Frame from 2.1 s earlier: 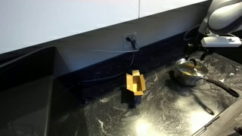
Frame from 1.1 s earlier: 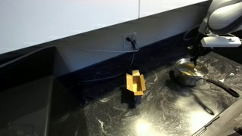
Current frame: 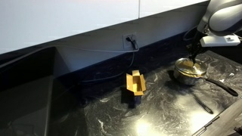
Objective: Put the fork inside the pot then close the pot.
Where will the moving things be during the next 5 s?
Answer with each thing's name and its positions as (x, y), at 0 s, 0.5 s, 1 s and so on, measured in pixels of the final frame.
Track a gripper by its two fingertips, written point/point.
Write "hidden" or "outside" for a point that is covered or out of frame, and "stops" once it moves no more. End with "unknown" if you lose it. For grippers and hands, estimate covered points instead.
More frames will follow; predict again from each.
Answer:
gripper: (193, 58)/(191, 58) (191, 58)/(189, 58) (192, 57)/(186, 58) (205, 54)/(190, 54) (222, 60)/(204, 61) (224, 72)/(207, 75) (221, 76)/(207, 80) (215, 78)/(203, 83) (214, 78)/(202, 83) (210, 80)/(203, 83) (205, 82)/(203, 82)

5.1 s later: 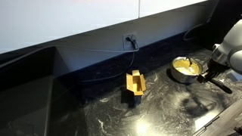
steel saucepan with black handle: (189, 73) (188, 72) (187, 71) (187, 69) (186, 69) (187, 68) (189, 69) (192, 69) (186, 71) (179, 74) (170, 79)
glass lid with black handle: (187, 66) (186, 65) (185, 64) (184, 63) (184, 62) (185, 61) (187, 61) (190, 62) (183, 64) (176, 67) (167, 71)
gripper: (204, 82)/(203, 82) (200, 81)/(199, 81) (199, 78)/(198, 78) (199, 75)/(198, 76) (197, 76)/(196, 76) (194, 75)/(193, 75) (196, 75)/(194, 75) (198, 75)/(197, 76) (195, 77)/(193, 77) (187, 82)/(186, 82) (181, 86)/(179, 87)

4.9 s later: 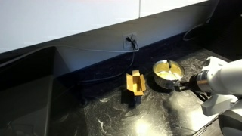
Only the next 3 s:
steel saucepan with black handle: (172, 77) (167, 82) (167, 85) (169, 86) stops
glass lid with black handle: (169, 70) (164, 75) (163, 77) (165, 79) stops
gripper: (182, 85)/(181, 85) (179, 90)/(177, 90) (180, 91)/(178, 92) (183, 86)/(176, 90) (193, 82)/(180, 91) (200, 75)/(189, 84) (214, 67)/(206, 75)

